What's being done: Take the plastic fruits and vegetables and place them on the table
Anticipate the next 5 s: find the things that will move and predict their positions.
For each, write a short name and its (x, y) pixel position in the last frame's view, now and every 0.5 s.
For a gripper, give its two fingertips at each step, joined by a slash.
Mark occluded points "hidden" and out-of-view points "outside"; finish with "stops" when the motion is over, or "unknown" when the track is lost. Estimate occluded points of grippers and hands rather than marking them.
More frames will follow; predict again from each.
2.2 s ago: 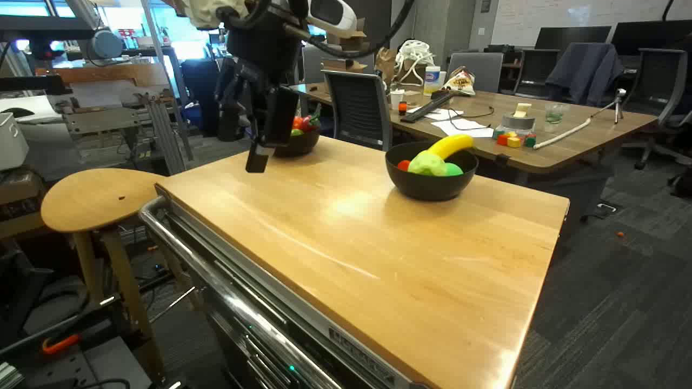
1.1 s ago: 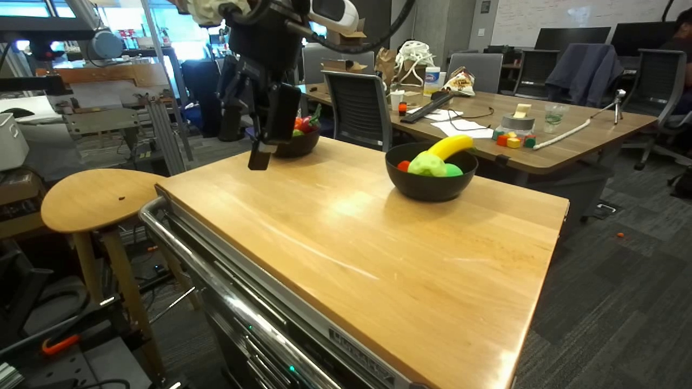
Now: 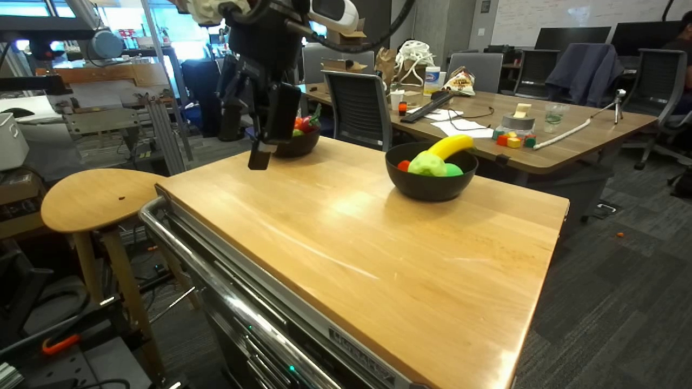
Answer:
red radish with green leaves: (307, 125) (307, 125) (307, 125) (307, 125) (307, 125) (307, 125) (307, 125) (307, 125) (307, 125) (296, 117) (279, 104)
gripper: (256, 167)/(229, 139) (256, 167)/(229, 139) (297, 118)/(268, 93) (295, 97)/(264, 72) (329, 99)/(299, 82) (317, 124)/(290, 109) (314, 125)/(286, 111) (316, 123)/(288, 112) (321, 124)/(301, 117) (314, 124)/(311, 123) (296, 109)/(295, 109)

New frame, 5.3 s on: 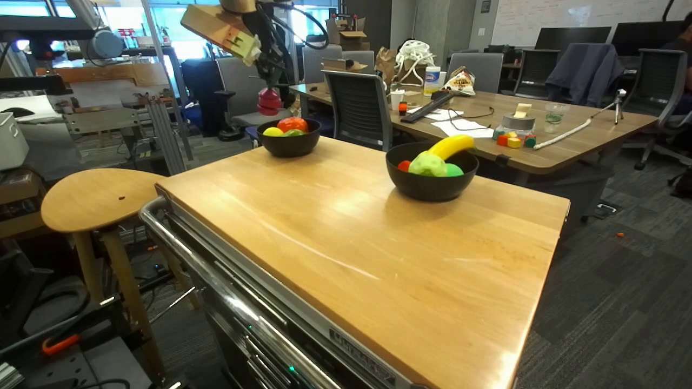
red radish with green leaves: (269, 97) (212, 93) (211, 153) (213, 173) stops
gripper: (267, 78)/(266, 78) (205, 66)/(204, 66) (197, 129)/(196, 129) (206, 163)/(197, 157) (217, 144)/(190, 135) (222, 145)/(185, 139) (270, 77)/(236, 87) (293, 83)/(261, 89) (298, 88)/(268, 89) (315, 106)/(290, 106) (308, 122)/(284, 120)

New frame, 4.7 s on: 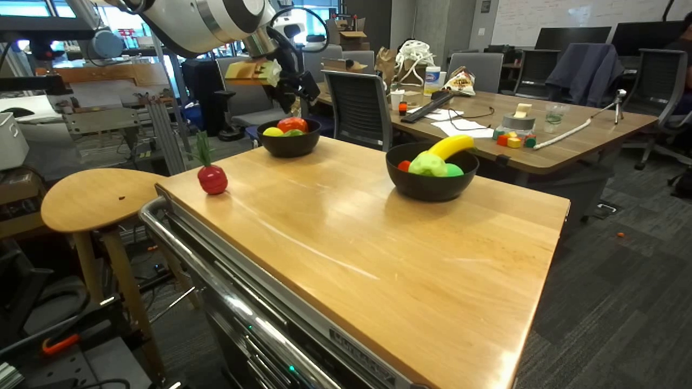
red plastic tomato: (292, 130) (292, 130) (292, 130) (291, 129) (291, 129) (292, 128) (295, 128) (298, 128) (303, 128) (299, 130) (299, 107)
gripper: (315, 112)/(290, 112) (309, 123)/(285, 120) (292, 130)/(264, 124) (294, 128)/(266, 123) (299, 126)/(271, 122) (302, 121)/(274, 118) (308, 130)/(282, 128) (309, 132)/(283, 131) (312, 132)/(289, 131) (307, 135)/(283, 135) (301, 109)/(277, 109)

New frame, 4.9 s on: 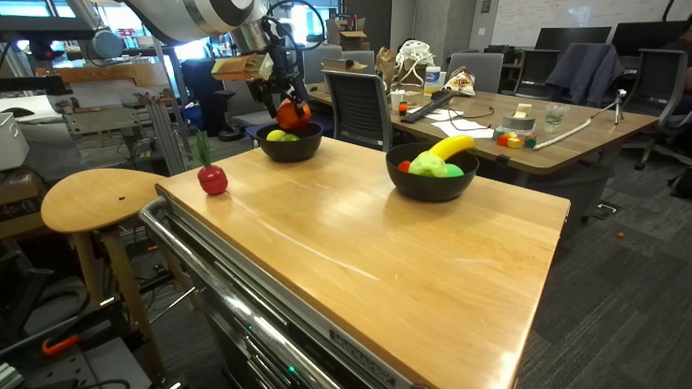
red plastic tomato: (293, 115) (316, 89) (339, 124) (342, 141) (346, 154) (351, 149) (344, 158) (346, 154) (346, 152) (341, 156) (340, 156)
yellow plastic lemon: (277, 139) (304, 137) (305, 139) (305, 139) (305, 139) (305, 139) (305, 139) (305, 139) (303, 139) (290, 116) (293, 125)
gripper: (301, 117)/(277, 117) (325, 90)/(301, 88) (342, 133)/(321, 122) (337, 160)/(317, 148) (335, 138)/(312, 127) (315, 104)/(295, 91) (308, 132)/(291, 118) (311, 144)/(296, 132) (304, 151)/(294, 145) (292, 129)/(283, 126) (284, 113)/(274, 111)

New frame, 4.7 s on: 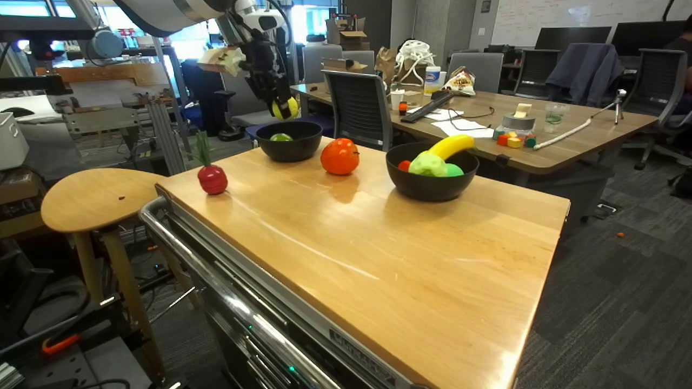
yellow plastic lemon: (285, 108) (297, 134) (305, 157) (308, 176) stops
green plastic lime: (281, 144) (281, 144) (281, 144) (281, 144) (281, 144) (281, 144) (279, 143) (277, 143) (276, 139) (271, 124) (266, 109)
gripper: (288, 117)/(277, 115) (288, 126)/(279, 123) (303, 178)/(295, 173) (305, 160)/(289, 150) (299, 122)/(283, 108) (290, 134)/(274, 119) (290, 141)/(274, 126) (292, 152)/(276, 138) (289, 150)/(277, 140) (290, 141)/(278, 131) (284, 113)/(269, 106)

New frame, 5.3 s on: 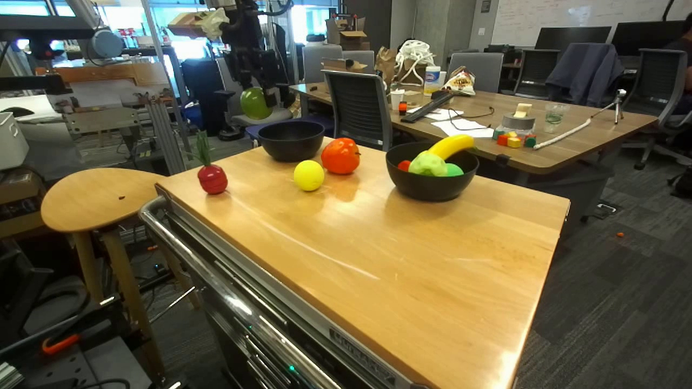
green plastic lime: (256, 103) (246, 124) (248, 150) (256, 164) (265, 178) (270, 184) stops
gripper: (272, 106)/(254, 103) (262, 123)/(242, 120) (265, 163)/(246, 157) (282, 188)/(264, 178) (296, 156)/(271, 146) (344, 72)/(320, 56) (360, 81)/(336, 66) (412, 51)/(386, 32) (448, 111)/(424, 89) (465, 144)/(439, 124) (462, 159)/(442, 144)

